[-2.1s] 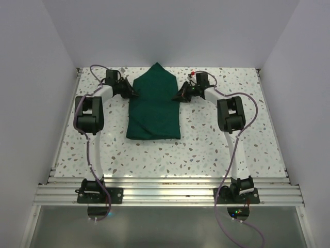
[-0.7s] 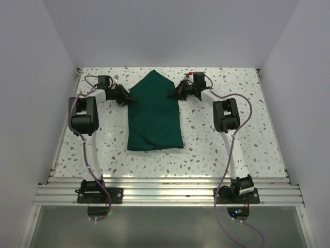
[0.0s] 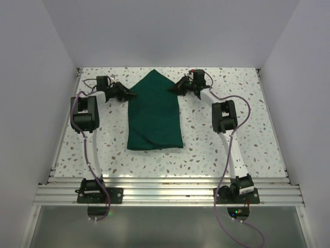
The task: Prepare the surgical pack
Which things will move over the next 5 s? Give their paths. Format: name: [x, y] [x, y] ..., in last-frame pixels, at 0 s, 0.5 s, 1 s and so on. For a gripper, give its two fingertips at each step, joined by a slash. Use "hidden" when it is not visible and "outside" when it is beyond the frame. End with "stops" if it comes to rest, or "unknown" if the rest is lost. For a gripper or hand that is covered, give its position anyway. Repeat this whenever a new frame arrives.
robot's left gripper: [135, 95]/[136, 94] [131, 88]/[132, 85] [122, 87]/[124, 85] [132, 105]/[133, 103] [135, 110]/[135, 109] [131, 104]/[134, 100] [125, 91]/[131, 86] [127, 91]/[131, 87] [131, 89]/[135, 86] [134, 89]/[134, 89] [135, 88]/[135, 88]
robot's right gripper: [168, 90]/[168, 90] [174, 82]/[174, 83] [182, 87]/[183, 89] [173, 99]/[174, 100] [174, 107]/[174, 107] [173, 90]/[176, 93] [172, 83]/[178, 88] [172, 83]/[176, 86] [169, 84]/[172, 87] stops

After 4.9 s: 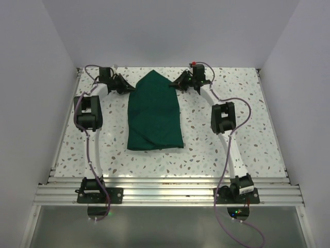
dark green surgical cloth: [154, 114] [154, 112] [154, 117] [155, 124] [155, 129] [155, 135] [156, 139] stops
robot's left gripper: [135, 89]/[135, 89] [133, 85]/[133, 85] [131, 93]/[131, 93] [130, 105]/[130, 105] [130, 118]/[130, 118] [130, 133]/[130, 133] [128, 140]/[130, 139] [122, 138]/[129, 133] [120, 136]/[127, 132] stops
robot's right gripper: [170, 86]/[170, 86] [169, 81]/[170, 82] [174, 90]/[174, 90] [176, 102]/[177, 102] [177, 116]/[177, 116] [178, 129]/[179, 129] [179, 139]/[182, 140] [173, 114]/[183, 116] [157, 115]/[165, 116] [156, 122]/[159, 122] [156, 121]/[156, 121]

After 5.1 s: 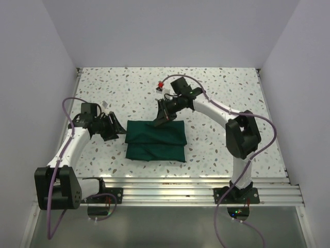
dark green surgical cloth: [156, 141] [156, 144] [156, 144] [157, 142] [159, 136] [160, 132] [160, 129] stops
robot's left gripper: [119, 136]/[126, 132] [117, 136]/[125, 132] [117, 139]/[123, 135] [124, 151]/[128, 148] [136, 156]/[142, 151] [127, 162]/[135, 157] [146, 124]/[160, 125] [159, 131]/[172, 140] [157, 135]/[168, 143] [157, 138]/[166, 146] [160, 141]/[162, 143]
robot's right gripper: [155, 126]/[155, 126] [166, 178]/[172, 174] [186, 134]/[190, 134] [184, 140]/[188, 142] [170, 111]/[174, 113] [192, 105]/[206, 111] [194, 118]/[210, 123] [197, 133]/[213, 138] [197, 134]/[212, 140] [192, 135]/[207, 141] [186, 139]/[201, 145]

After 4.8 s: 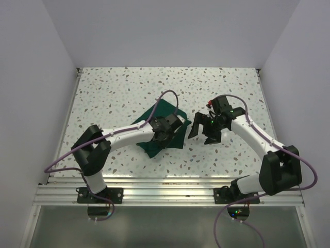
robot's left gripper: [158, 140]/[163, 144] [160, 140]/[162, 141] [160, 140]/[162, 142] [161, 140]/[161, 140] [161, 139]/[161, 140] [162, 139]/[162, 139] [162, 138]/[162, 138] [164, 138]/[164, 138] [165, 138]/[165, 138] [166, 137]/[166, 137] [167, 140]/[167, 140]
robot's right gripper: [189, 137]/[204, 143] [183, 139]/[197, 145] [182, 139]/[197, 145] [182, 139]/[196, 145] [178, 135]/[182, 139] [170, 131]/[170, 132] [168, 133]/[168, 133] [172, 136]/[172, 136] [168, 134]/[168, 134] [163, 130]/[163, 130] [169, 130]/[169, 130]

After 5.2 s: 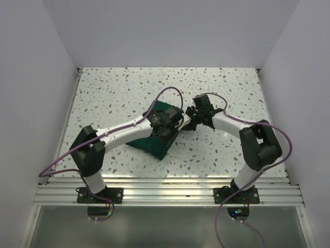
robot's left gripper: [166, 141]/[168, 143] [166, 136]/[174, 142] [165, 133]/[174, 140] [164, 136]/[171, 141] [163, 143]/[164, 144] [160, 142]/[170, 149] [162, 141]/[169, 146] [163, 147]/[165, 148] [164, 146]/[164, 146] [166, 143]/[166, 143] [167, 143]/[167, 143]
robot's right gripper: [176, 128]/[176, 128] [179, 120]/[186, 124] [173, 116]/[182, 125] [173, 115]/[179, 123] [177, 117]/[178, 118] [176, 116]/[183, 123] [180, 129]/[184, 133] [172, 134]/[172, 134] [173, 135]/[173, 135] [172, 135]/[172, 135] [167, 137]/[167, 137]

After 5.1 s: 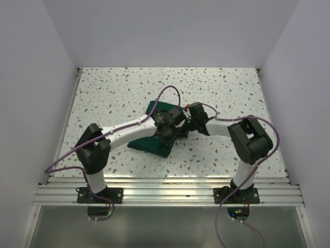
dark green surgical cloth: [157, 129] [157, 129] [157, 129] [157, 129] [157, 130] [157, 130] [157, 130] [158, 129] [162, 126] [169, 120] [173, 117]
robot's left gripper: [167, 143]/[167, 143] [165, 136]/[172, 139] [169, 132]/[171, 133] [171, 141]/[172, 142] [172, 141]/[173, 142] [176, 142]/[176, 142] [167, 145]/[168, 146] [160, 156]/[160, 156] [154, 160]/[154, 160] [153, 141]/[153, 141] [143, 134]/[144, 135]
robot's right gripper: [166, 136]/[166, 136] [167, 137]/[167, 137] [180, 127]/[180, 127] [173, 122]/[173, 122] [176, 125]/[176, 125] [174, 118]/[174, 118] [178, 119]/[178, 119] [178, 116]/[178, 116] [179, 120]/[179, 120] [181, 120]/[181, 120] [191, 112]/[191, 112]

